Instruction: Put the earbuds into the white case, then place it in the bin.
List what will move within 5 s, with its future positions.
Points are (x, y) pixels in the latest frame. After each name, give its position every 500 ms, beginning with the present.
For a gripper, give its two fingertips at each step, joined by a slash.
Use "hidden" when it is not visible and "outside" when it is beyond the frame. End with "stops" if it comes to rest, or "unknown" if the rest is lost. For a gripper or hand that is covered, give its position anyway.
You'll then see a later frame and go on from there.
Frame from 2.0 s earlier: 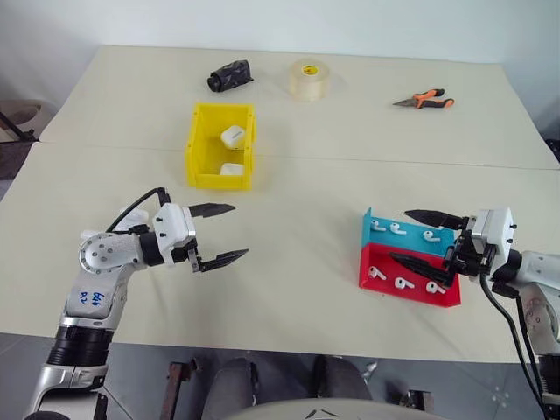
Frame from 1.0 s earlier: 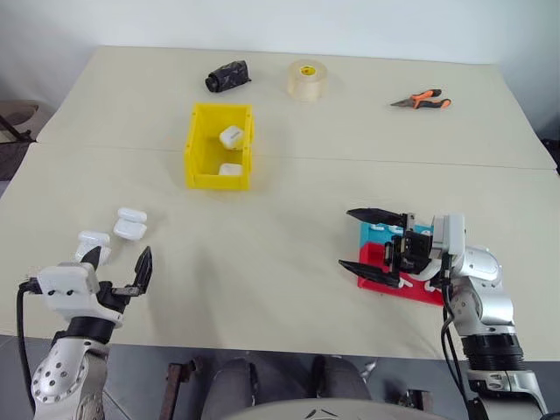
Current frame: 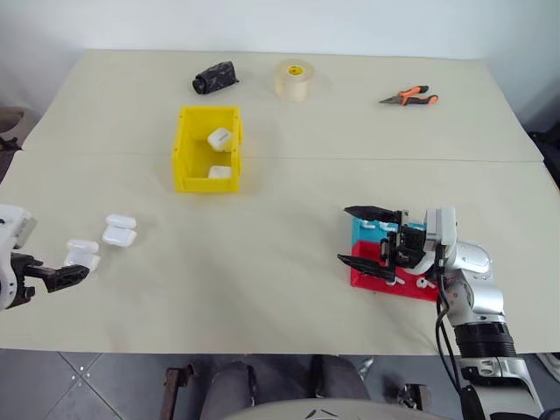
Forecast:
white earbud charging case: (82, 256) (76, 260) (75, 260) (78, 259) (76, 258) (78, 257) (75, 257) (83, 254) (138, 237) (192, 219) (250, 225)
yellow plastic bin: (208, 149) (200, 150) (199, 150) (198, 150) (196, 150) (197, 150) (197, 150) (197, 150) (200, 150) (204, 150) (211, 149)
left gripper: (63, 255)/(90, 270) (71, 259)/(96, 280) (71, 258)/(97, 279) (61, 257)/(85, 277) (66, 254)/(93, 270) (69, 254)/(95, 272) (71, 254)/(95, 271) (81, 251)/(103, 266) (133, 233)/(157, 253) (186, 215)/(211, 240) (242, 218)/(264, 248)
right gripper: (344, 209)/(337, 255) (345, 208)/(337, 255) (347, 209)/(338, 255) (347, 209)/(337, 254) (345, 208)/(335, 252) (343, 205)/(333, 251) (341, 206)/(331, 250) (344, 206)/(332, 250) (367, 204)/(352, 248) (390, 203)/(372, 247) (420, 213)/(398, 256)

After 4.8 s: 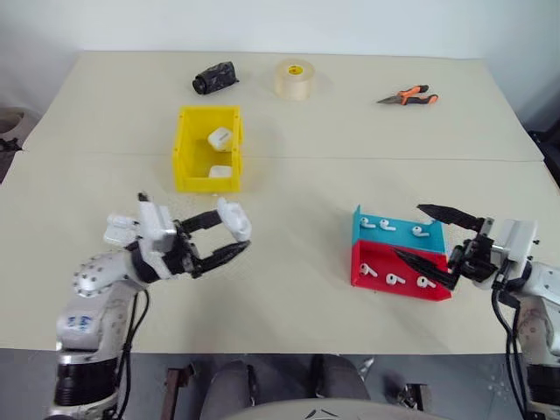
white earbud charging case: (235, 220) (272, 234) (310, 248) (345, 262) (358, 273) (365, 280) (362, 278) (361, 276) (350, 275) (337, 272) (337, 264)
white earbud: (425, 283) (429, 285) (433, 288) (437, 290) (435, 289) (434, 288) (434, 288) (433, 289) (417, 276) (393, 251) (357, 239)
white earbud: (419, 232) (424, 234) (429, 237) stops
yellow plastic bin: (208, 149) (214, 148) (220, 148) stops
left gripper: (226, 213)/(250, 242) (265, 224)/(284, 256) (305, 235)/(317, 270) (342, 245)/(350, 283) (356, 253)/(363, 297) (363, 258)/(369, 304) (360, 256)/(366, 302) (360, 254)/(366, 300) (350, 253)/(356, 300) (336, 252)/(343, 298) (334, 249)/(339, 291)
right gripper: (417, 207)/(393, 249) (425, 224)/(405, 267) (433, 241)/(418, 284) (438, 251)/(425, 296) (439, 266)/(430, 305) (437, 276)/(432, 302) (433, 279)/(431, 295) (432, 283)/(430, 295) (415, 270)/(412, 280) (390, 242)/(384, 255) (356, 229)/(347, 243)

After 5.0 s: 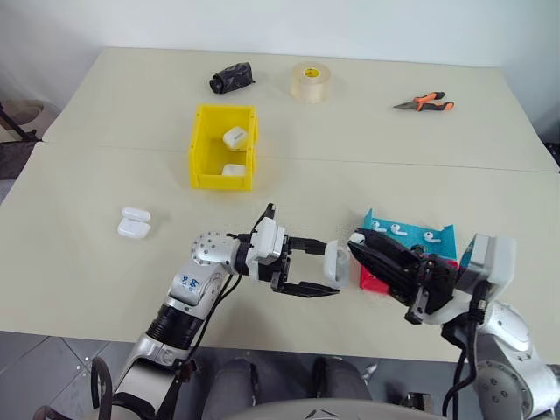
white earbud charging case: (337, 264) (338, 260) (339, 259) (338, 258) (328, 258) (326, 256) (331, 257) (335, 256) stops
white earbud: (357, 239) (347, 241) (347, 242) (344, 246) (333, 249) (329, 246) (335, 247) (339, 245) stops
left gripper: (334, 249)/(339, 291) (335, 245)/(343, 287) (336, 244)/(344, 286) (335, 244)/(343, 286) (326, 244)/(333, 285) (323, 241)/(330, 281) (328, 242)/(336, 281) (332, 240)/(340, 279) stops
right gripper: (356, 229)/(347, 243) (347, 232)/(339, 244) (348, 232)/(340, 245) (354, 222)/(338, 255) (423, 225)/(395, 266) (477, 227)/(447, 265) (453, 210)/(434, 247) (433, 204)/(424, 238) (433, 211)/(429, 244) (430, 217)/(428, 244) (425, 220)/(423, 243)

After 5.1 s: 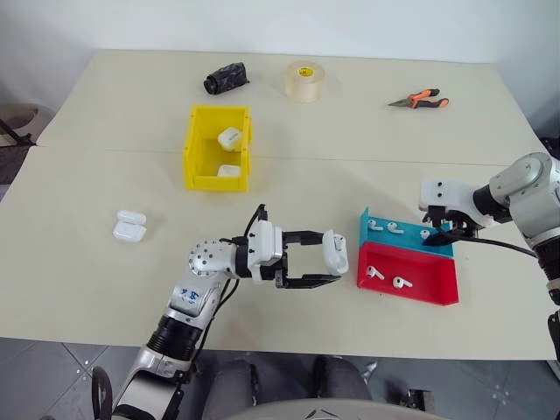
white earbud charging case: (335, 253) (335, 252) (334, 252) (329, 248) (334, 231) (336, 227) (338, 228) (339, 228) (322, 230) (306, 245) (310, 255)
white earbud: (339, 242) (338, 241) (338, 241) (332, 237) (339, 220) (342, 216) (344, 218) (344, 217) (326, 221) (311, 237) hidden
white earbud: (427, 235) (423, 234) (421, 232) (386, 230) (362, 225) (359, 218) (350, 226) (348, 228) (330, 236) (312, 253) (317, 261)
left gripper: (333, 238)/(341, 277) (332, 237)/(340, 276) (332, 237)/(340, 276) (325, 234)/(335, 272) (331, 219)/(342, 256) (333, 215)/(344, 253) (335, 217)/(347, 254) (335, 217)/(346, 254) (319, 219)/(328, 254) (303, 231)/(307, 266) (307, 240)/(309, 274)
right gripper: (423, 220)/(422, 243) (421, 226)/(418, 240) (419, 226)/(417, 238) (383, 225)/(381, 236) (359, 218)/(355, 229) (357, 212)/(352, 223) (349, 219)/(344, 231) (347, 221)/(342, 232) (363, 227)/(355, 248) (364, 234)/(361, 244) (310, 237)/(310, 241)

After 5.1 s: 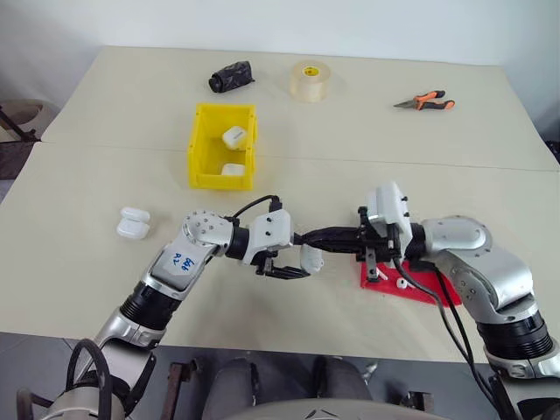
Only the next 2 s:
white earbud charging case: (312, 256) (310, 243) (252, 225) (217, 151) (229, 153)
left gripper: (308, 241)/(311, 275) (307, 229)/(308, 262) (242, 218)/(261, 242) (206, 154)/(231, 164) (209, 149)/(239, 164)
right gripper: (297, 237)/(297, 241) (338, 255)/(338, 259) (384, 200)/(361, 241) (388, 191)/(362, 230) (385, 196)/(360, 234)

